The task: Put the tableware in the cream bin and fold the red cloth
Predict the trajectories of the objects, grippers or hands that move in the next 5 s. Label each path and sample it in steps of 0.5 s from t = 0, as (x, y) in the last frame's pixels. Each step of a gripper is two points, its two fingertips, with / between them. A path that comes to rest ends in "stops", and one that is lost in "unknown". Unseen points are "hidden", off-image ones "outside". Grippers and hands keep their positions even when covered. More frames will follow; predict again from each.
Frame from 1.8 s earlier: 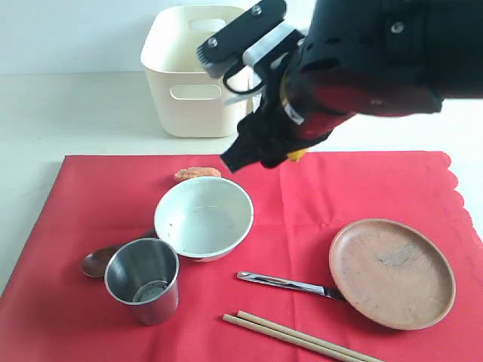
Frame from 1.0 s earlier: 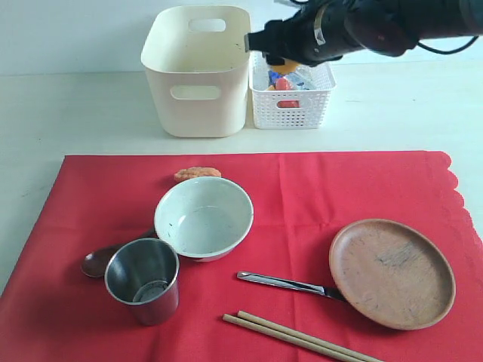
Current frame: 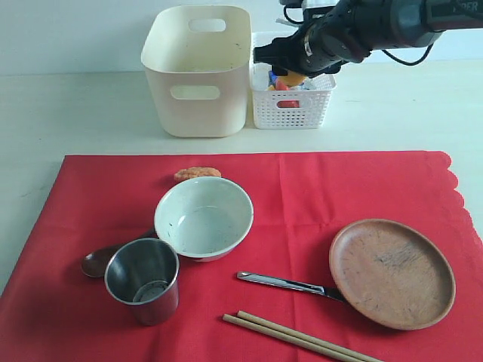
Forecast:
yellow lemon: (291, 75) (298, 84) (300, 86) (300, 86) (300, 86) hidden hidden (300, 86) stops
orange fried chicken piece: (197, 175) (197, 175) (197, 175) (197, 175) (197, 175) (197, 176) (197, 179) (195, 178) (193, 179) (192, 169) (190, 138)
white ceramic bowl: (204, 218) (204, 218) (204, 218) (204, 218) (204, 218) (206, 221) (208, 225) (207, 226) (207, 226) (208, 227) (210, 230)
robot's right gripper: (275, 65)/(310, 64) (274, 30)/(320, 31) (312, 37)/(320, 36) (211, 96)/(212, 96) (151, 147)/(189, 128) (168, 186)/(205, 163) (178, 184)/(201, 169) (179, 176)/(194, 166) (178, 157)/(181, 155) (175, 185)/(203, 170) (178, 189)/(202, 176)

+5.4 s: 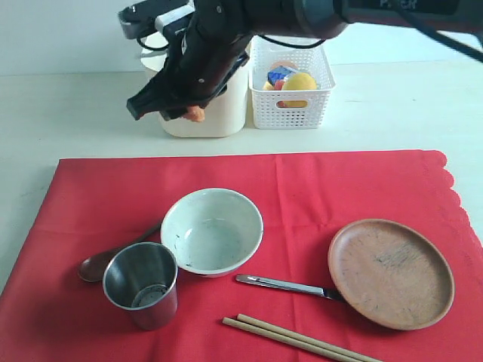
orange fried chicken piece: (189, 112) (235, 88) (281, 64) (281, 73) (269, 86) (263, 89) (263, 89) hidden hidden hidden hidden
robot's right gripper: (164, 116)/(191, 103) (261, 44)/(287, 38) (271, 47)/(295, 42) (264, 48)/(296, 42) (273, 24)/(314, 14) (331, 13)/(332, 13) (275, 104)/(275, 104) (244, 157)/(244, 157) (232, 171)/(260, 161) (233, 188)/(262, 177) (230, 205)/(259, 196)

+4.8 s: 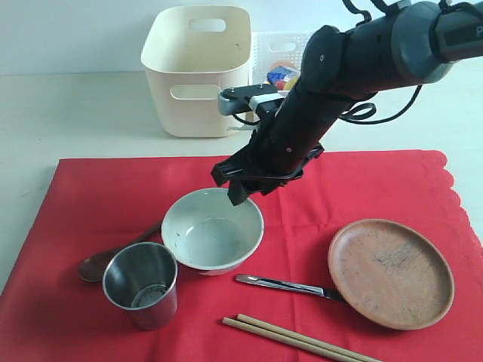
white ceramic bowl: (213, 231) (214, 229) (215, 228) (216, 227) (216, 222) (216, 186) (219, 115) (205, 24) (206, 23) (212, 60) (207, 82)
robot's right gripper: (230, 199)/(259, 190) (232, 216)/(260, 207) (228, 214)/(257, 207) (227, 213)/(256, 205) (230, 212)/(254, 206) (238, 208)/(242, 207) (243, 124)/(246, 123) outside (227, 8)/(231, 8) outside outside

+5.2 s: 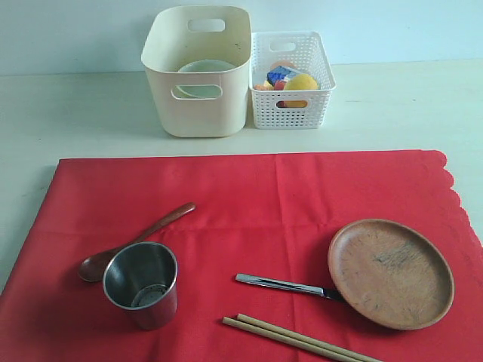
brown wooden plate: (392, 274) (392, 274) (392, 274) (392, 274) (392, 274) (392, 274) (392, 274) (389, 276) (386, 280) (384, 282) (380, 285)
robot's right gripper: outside (255, 41)/(255, 41) (269, 125)/(270, 125) (272, 182)/(272, 181) (363, 155)/(363, 155) (445, 206)/(445, 206) (439, 204)/(439, 204) (429, 217)/(455, 214) (404, 228)/(430, 227) (401, 241)/(427, 240) (389, 253)/(415, 253)

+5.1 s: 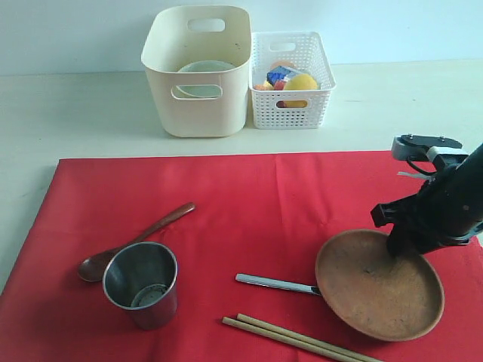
brown wooden plate: (380, 285) (362, 253) (363, 220) (365, 187) (345, 78) (272, 15) (213, 10) (202, 35) (202, 76) stops
robot's right gripper: (390, 253)/(413, 254) (394, 254)/(407, 254) (403, 213)/(409, 213) (411, 159)/(416, 159) (396, 47)/(401, 48) outside outside (243, 3)/(250, 6) outside/(260, 4) (340, 15)/(344, 14) (365, 53)/(365, 53)

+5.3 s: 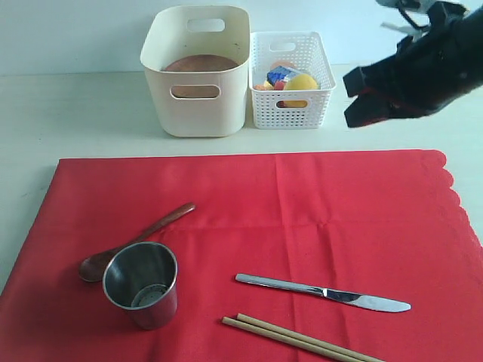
steel cup: (140, 285) (140, 285) (140, 285) (140, 285) (140, 285) (140, 285) (140, 285) (140, 285) (140, 285) (141, 280) (141, 268)
robot's right gripper: (347, 119)/(347, 119) (347, 201)/(347, 201) (330, 220)/(331, 219) (304, 227)/(305, 227) (311, 236)/(311, 236) (324, 258)/(324, 258) (290, 282)/(290, 282) (242, 309)/(255, 292) (167, 268)/(207, 229) (140, 277)/(173, 239) (156, 257)/(159, 254)

